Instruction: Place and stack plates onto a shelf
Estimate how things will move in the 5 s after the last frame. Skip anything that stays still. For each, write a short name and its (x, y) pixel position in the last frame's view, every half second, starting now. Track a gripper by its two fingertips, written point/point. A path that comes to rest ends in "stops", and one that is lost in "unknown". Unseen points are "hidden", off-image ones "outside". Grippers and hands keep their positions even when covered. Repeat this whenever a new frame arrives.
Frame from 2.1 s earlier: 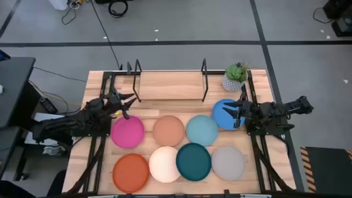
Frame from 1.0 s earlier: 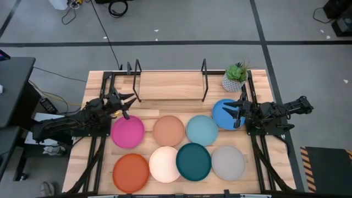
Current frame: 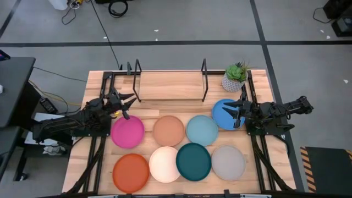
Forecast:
salmon plate: (169, 131) (169, 131) (169, 131) (169, 131) (169, 131) (169, 131) (169, 131) (169, 131) (168, 129) (162, 128) (162, 128)
robot's left gripper: (134, 94)/(136, 98) (134, 94)/(136, 98) (133, 93)/(135, 96) (137, 104)/(137, 108) (137, 106)/(136, 110) (144, 118)/(143, 122) (154, 130)/(153, 139) (164, 138)/(163, 147) (159, 137)/(157, 146) (155, 135)/(154, 144) (159, 147)/(157, 155)
robot's right gripper: (222, 107)/(223, 103) (222, 107)/(223, 103) (223, 109)/(224, 105) (229, 109)/(228, 105) (217, 111)/(218, 107) (208, 119)/(208, 115) (203, 121)/(203, 117) stops

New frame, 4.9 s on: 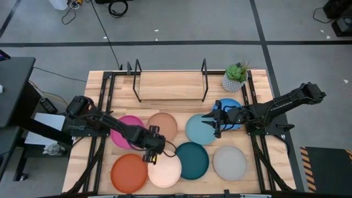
light blue plate: (201, 129) (201, 129) (201, 129) (201, 129) (201, 129) (200, 127) (200, 127) (198, 126) (196, 125) (194, 125) (184, 103)
bright blue plate: (228, 114) (228, 114) (228, 114) (228, 114) (228, 114) (228, 113) (228, 112) (229, 110) (230, 108) stops
cream plate: (164, 169) (164, 169) (162, 167) (160, 166) stops
dark orange plate: (129, 173) (129, 173) (127, 173) (125, 174) (124, 174) stops
robot's left gripper: (159, 143)/(157, 151) (164, 157)/(163, 164) (158, 160)/(158, 167) (151, 156)/(152, 163) (159, 157)/(159, 164) (155, 156)/(155, 163) (163, 145)/(163, 152) (167, 142)/(167, 149) (168, 141)/(167, 149) (169, 140)/(168, 148) (163, 129)/(163, 137)
robot's right gripper: (201, 121)/(201, 117) (201, 121)/(201, 117) (202, 126)/(201, 122) (202, 127)/(202, 123) (204, 131)/(204, 127) (204, 132)/(204, 128) (210, 139)/(209, 135) (211, 141)/(210, 137) (211, 139)/(211, 139) (201, 139)/(201, 139) (189, 118)/(189, 118)

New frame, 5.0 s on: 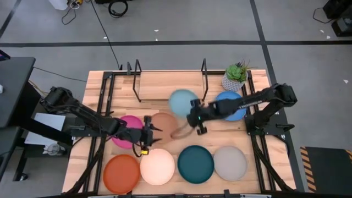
light blue plate: (184, 103) (178, 90) (185, 85) stops
robot's left gripper: (163, 129)/(163, 137) (159, 113)/(159, 121) (152, 111)/(153, 118) (150, 111)/(152, 118) (150, 111)/(151, 118) (150, 111)/(151, 118) (150, 112)/(151, 119) (144, 119)/(144, 126) (142, 118)/(142, 126) (139, 115)/(139, 122) (139, 115)/(140, 123)
robot's right gripper: (189, 118)/(189, 118) (182, 105)/(182, 105) (185, 99)/(185, 99) (187, 100)/(187, 99) (186, 100)/(186, 99) (187, 99)/(187, 96) (185, 103)/(184, 99) (178, 126)/(176, 123) (176, 138)/(174, 134) stops

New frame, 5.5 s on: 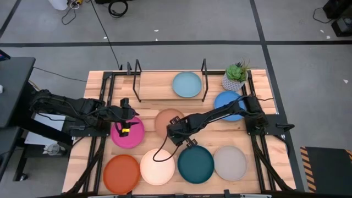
salmon plate: (170, 124) (172, 103) (181, 83) (185, 83) stops
robot's left gripper: (140, 115)/(140, 123) (141, 114)/(141, 122) (141, 115)/(141, 123) (141, 115)/(142, 122) (142, 115)/(142, 122) (148, 109)/(148, 117) stops
robot's right gripper: (180, 137)/(180, 136) (180, 119)/(179, 118) (184, 98)/(184, 98) (187, 97)/(187, 96) (187, 97)/(187, 96) (186, 95)/(186, 92) (185, 94)/(185, 91) (189, 112)/(189, 108) (205, 124)/(206, 121) (220, 121)/(221, 119) (223, 121)/(225, 116)

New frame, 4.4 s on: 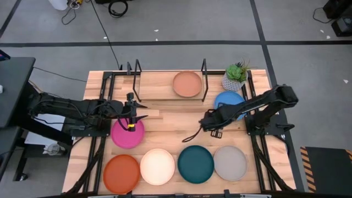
bright blue plate: (230, 106) (230, 106) (230, 106) (220, 111) (197, 117) (173, 108) (170, 104) (170, 108) (168, 108) (166, 106) (160, 96)
robot's left gripper: (148, 107)/(148, 115) (148, 107)/(149, 115) (148, 107)/(149, 115) (148, 107)/(149, 115) (148, 107)/(149, 114) (143, 110)/(144, 118) (153, 110)/(152, 117) (159, 108)/(158, 115) (159, 110)/(158, 115) (159, 114)/(158, 116) (156, 110)/(156, 112)
robot's right gripper: (217, 122)/(218, 119) (223, 121)/(226, 116) (223, 119)/(224, 117) (217, 124)/(217, 123) (199, 135)/(199, 135) (179, 122)/(179, 122) (180, 119)/(180, 118) (180, 122)/(180, 122) (179, 122)/(179, 122) (177, 120)/(176, 117) (179, 107)/(179, 101)

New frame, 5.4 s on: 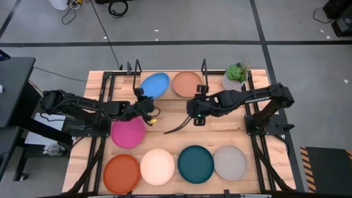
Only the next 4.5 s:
robot's left gripper: (153, 97)/(154, 99) (155, 92)/(156, 94) (157, 95)/(157, 99) (158, 96)/(159, 101) (155, 109)/(156, 114) (148, 126)/(150, 131) (144, 128)/(147, 132) (142, 130)/(146, 133) (140, 134)/(144, 137) (139, 137)/(141, 139)
robot's right gripper: (192, 106)/(192, 100) (196, 111)/(197, 105) (195, 112)/(196, 107) (195, 114)/(196, 108) (195, 116)/(195, 111) (193, 124)/(193, 118) (194, 130)/(194, 124) (197, 133)/(197, 127) stops

